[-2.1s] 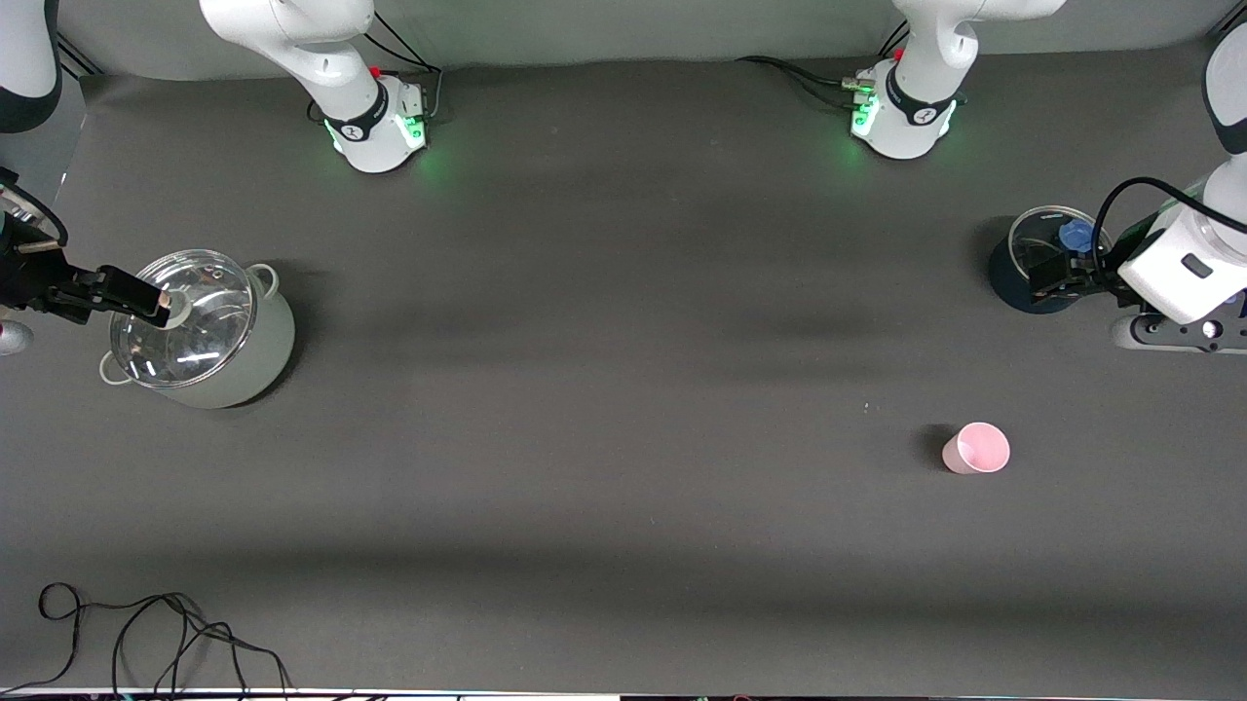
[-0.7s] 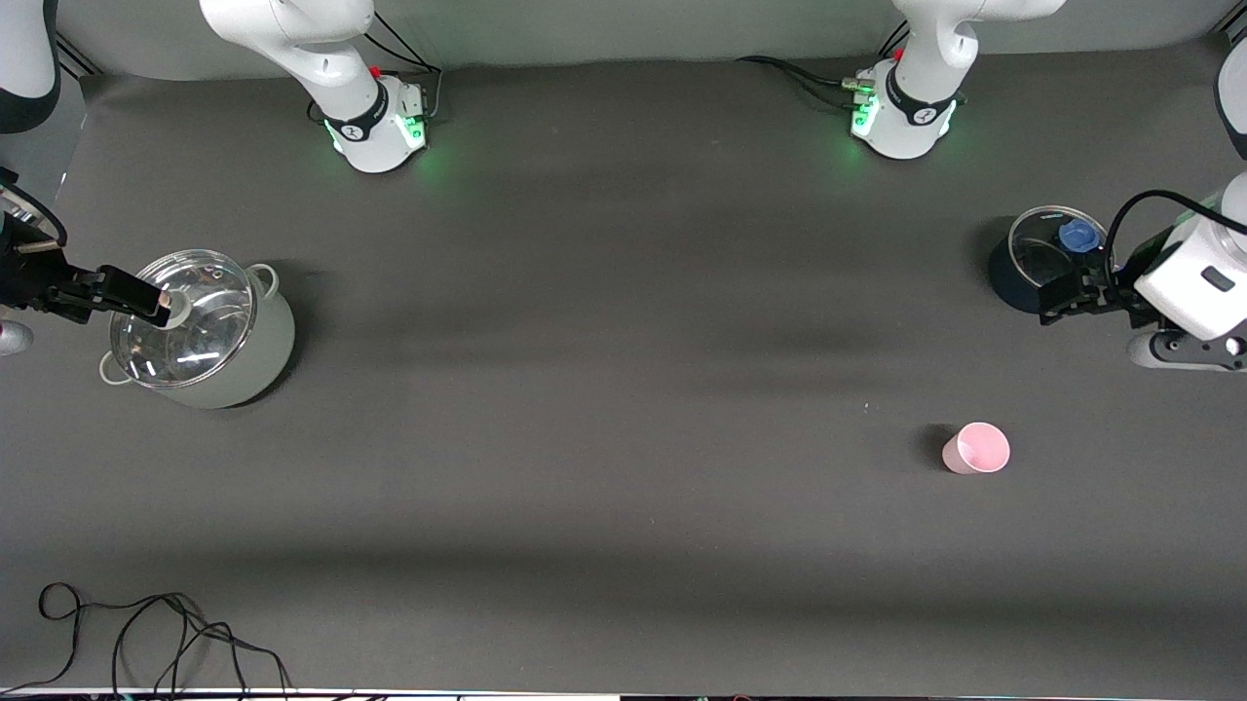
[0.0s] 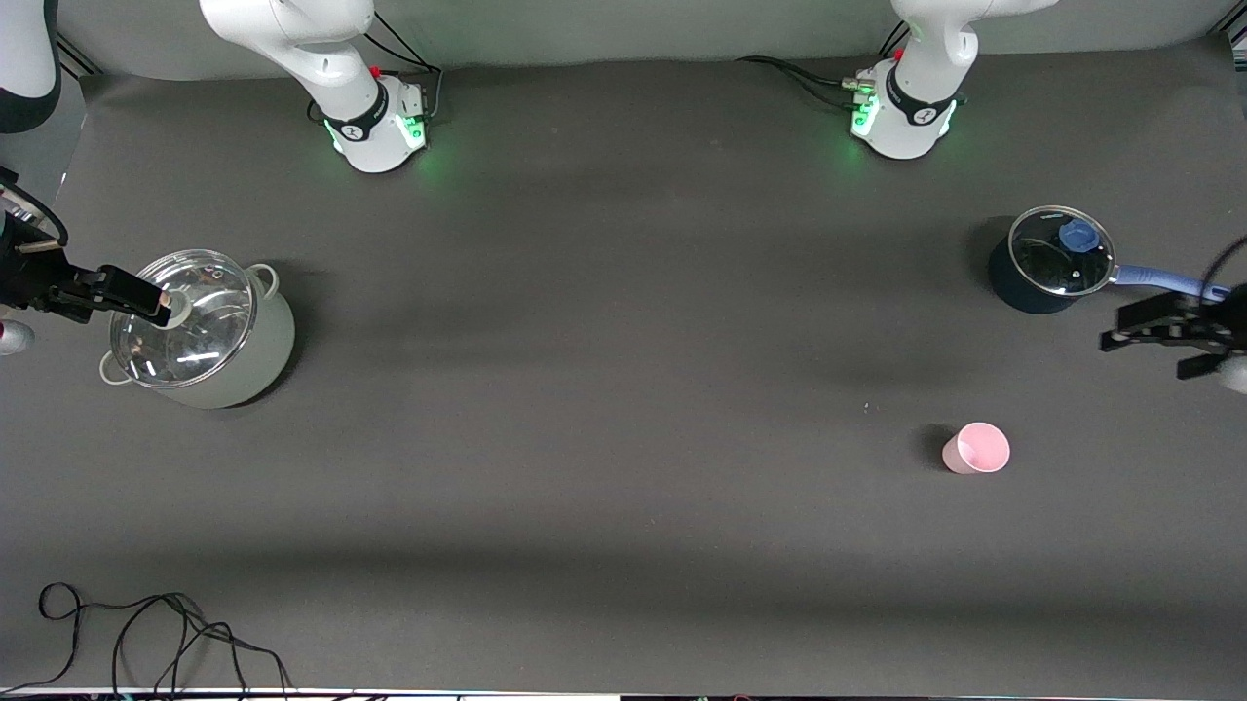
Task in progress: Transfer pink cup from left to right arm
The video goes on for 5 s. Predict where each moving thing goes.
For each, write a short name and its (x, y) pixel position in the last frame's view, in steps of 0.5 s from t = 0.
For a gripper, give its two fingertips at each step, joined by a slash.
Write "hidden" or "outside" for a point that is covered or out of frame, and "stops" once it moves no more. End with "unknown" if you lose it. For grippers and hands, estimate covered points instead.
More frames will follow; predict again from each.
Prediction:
pink cup: (976, 450) (976, 450) (976, 450) (976, 450) (976, 450) (976, 450) (976, 450) (973, 454) (968, 461) (963, 468) (892, 460)
robot's left gripper: (1103, 344)/(1174, 371) (1142, 357)/(1181, 407) (1088, 383)/(1109, 439) (1041, 404)/(1064, 459) (1008, 413)/(1034, 462) (985, 421)/(1012, 469) (967, 428)/(994, 476) (953, 439)/(978, 480) (952, 445)/(972, 479) (942, 453)/(961, 489) (885, 461)/(906, 499)
robot's right gripper: (92, 316)/(164, 319) (92, 316)/(164, 319) (92, 315)/(164, 319) (93, 315)/(165, 318) (93, 315)/(165, 318) (93, 315)/(165, 318) (93, 315)/(165, 318) (93, 315)/(165, 318) (93, 315)/(165, 318) (93, 314)/(165, 318) (130, 293)/(186, 319)

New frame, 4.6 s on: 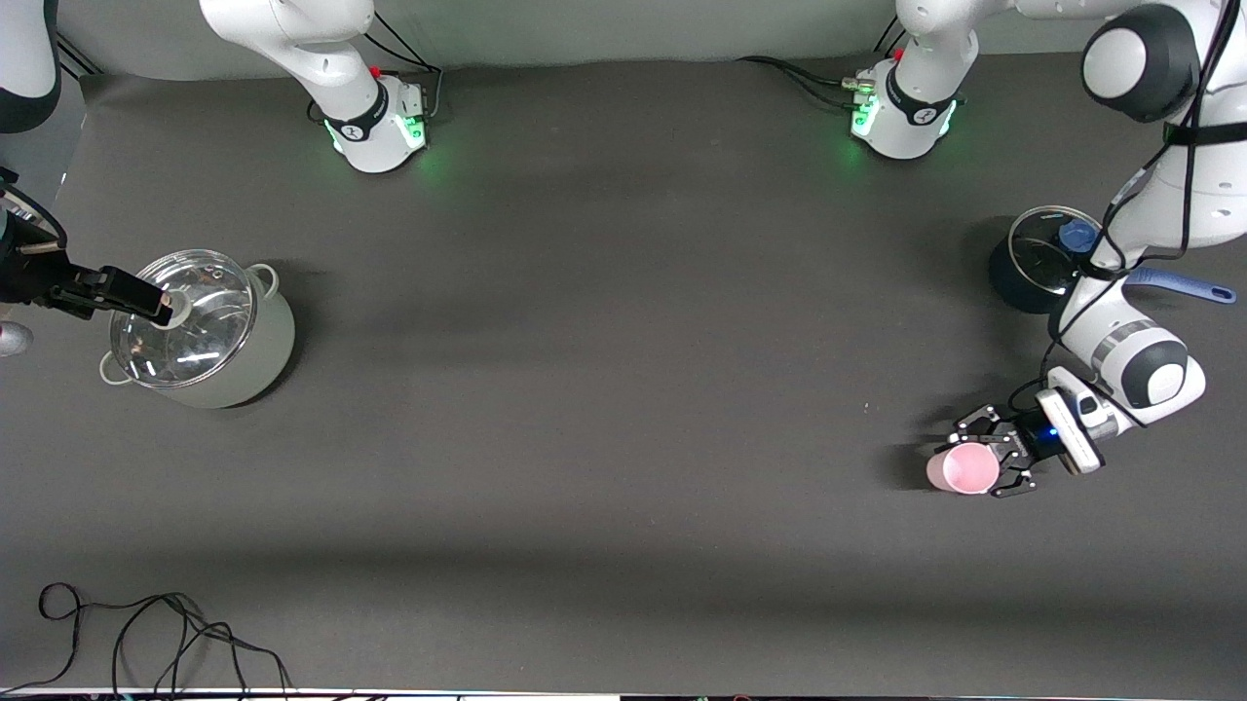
pink cup: (963, 469) (880, 459) (799, 438) (714, 365) (639, 302) (622, 288) (622, 288) (622, 288) (617, 283) (585, 292) (548, 304)
robot's left gripper: (937, 455)/(956, 491) (874, 460)/(895, 497) (773, 421)/(792, 461) (698, 357)/(715, 399) (629, 289)/(647, 331) (615, 280)/(635, 322) (616, 280)/(636, 323) (616, 281)/(636, 323) (613, 277)/(633, 320) (612, 276)/(632, 320) (629, 286)/(663, 348)
robot's right gripper: (95, 312)/(166, 318) (139, 290)/(192, 319) (297, 247)/(334, 298) (444, 215)/(474, 273) (520, 231)/(546, 294) (564, 201)/(593, 261) (582, 205)/(612, 264) (591, 223)/(619, 278) (606, 254)/(612, 264) (607, 260)/(608, 261) (548, 281)/(549, 283)

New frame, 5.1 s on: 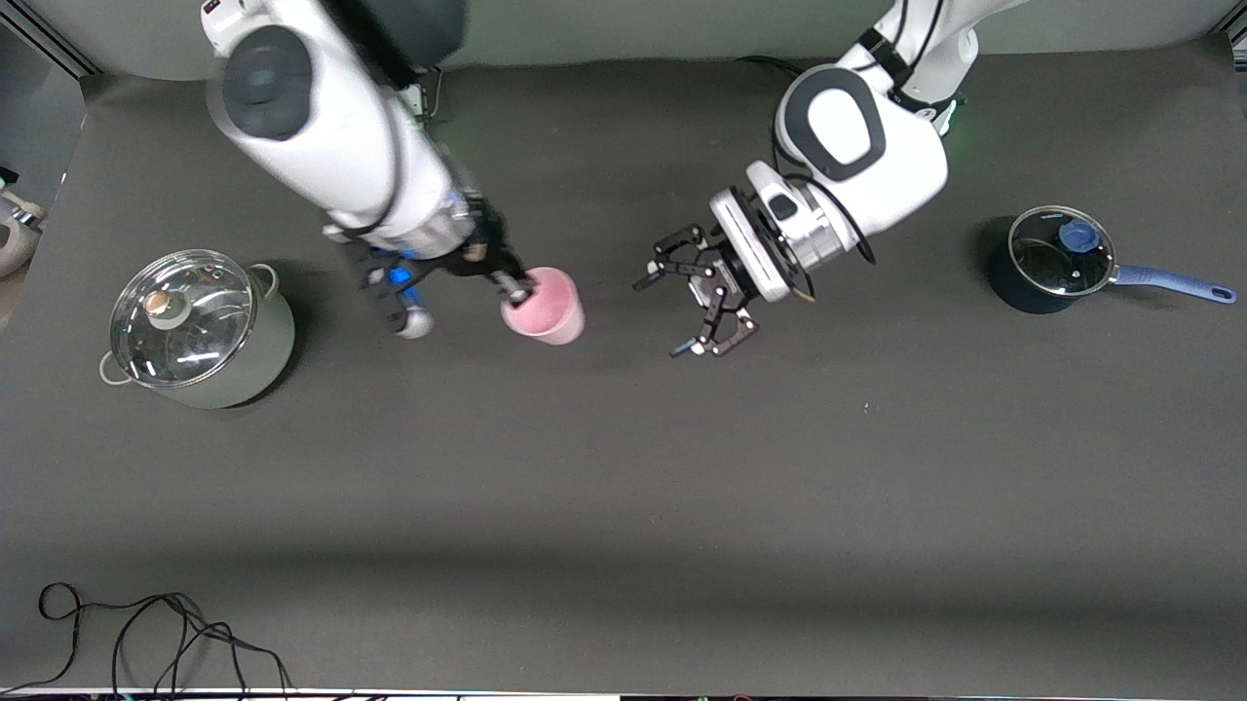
pink cup: (544, 306) (413, 313) (282, 320) (290, 354) (326, 373) (338, 383) stops
robot's left gripper: (633, 291)/(667, 353) (692, 324)/(717, 389) (798, 304)/(802, 364) (921, 275)/(930, 323) (1042, 267)/(1080, 314) (1094, 256)/(1165, 275) (1077, 273)/(1159, 277) (1062, 284)/(1143, 283) (1053, 287)/(1134, 288) (1039, 287)/(1118, 289) (1040, 288)/(1119, 290)
robot's right gripper: (531, 284)/(532, 285) (341, 282)/(343, 283) (229, 304)/(230, 305) (261, 352)/(263, 352) (307, 369)/(309, 369) (322, 381)/(323, 381) (309, 380)/(335, 384) (220, 336)/(279, 341) (113, 288)/(183, 293) (80, 286)/(149, 295) (84, 286)/(153, 295)

